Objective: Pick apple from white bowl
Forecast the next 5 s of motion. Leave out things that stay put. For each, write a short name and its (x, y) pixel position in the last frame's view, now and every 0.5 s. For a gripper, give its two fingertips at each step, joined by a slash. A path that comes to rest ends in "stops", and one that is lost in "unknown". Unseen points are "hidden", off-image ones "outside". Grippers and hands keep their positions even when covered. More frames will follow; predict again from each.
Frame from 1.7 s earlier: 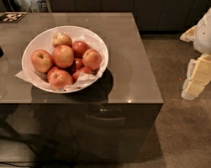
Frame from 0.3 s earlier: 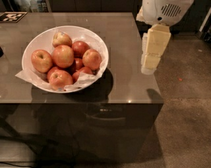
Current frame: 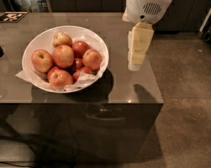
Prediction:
robot gripper: (134, 69)/(124, 20) (127, 68)/(116, 21) (112, 64)/(105, 19) (94, 60)/(91, 16) (84, 59)/(84, 17) (78, 61)/(80, 21) (72, 62)/(76, 24) (69, 66)/(75, 31) (66, 68)/(73, 34) (64, 68)/(71, 35) (62, 66)/(69, 31)

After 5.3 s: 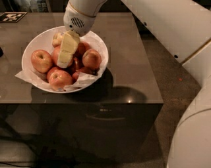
robot gripper: (62, 66)/(68, 31) (58, 71)/(66, 36) (49, 80)/(59, 44) (52, 78)/(61, 41) (59, 70)/(67, 35) (60, 69)/(67, 37) (61, 68)/(67, 40) (65, 62)/(67, 46) (66, 60)/(67, 49) stops

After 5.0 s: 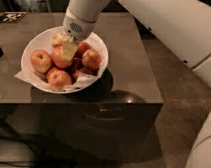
robot gripper: (66, 60)/(67, 49) (62, 66)/(67, 42) (59, 71)/(67, 36) (59, 70)/(66, 38) (60, 70)/(66, 38) (59, 69)/(65, 40) (58, 64)/(62, 49) stops

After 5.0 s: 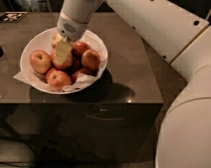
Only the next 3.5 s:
red apple: (62, 58) (62, 60) (67, 60) (71, 59) (72, 59) (62, 50) (50, 40) (46, 30)
robot gripper: (58, 64)/(62, 49) (60, 68)/(64, 52) (66, 70)/(70, 53) (71, 69)/(74, 53) (72, 69)/(75, 52) (61, 62)/(66, 44) (49, 52)/(55, 34) (44, 43)/(51, 25)

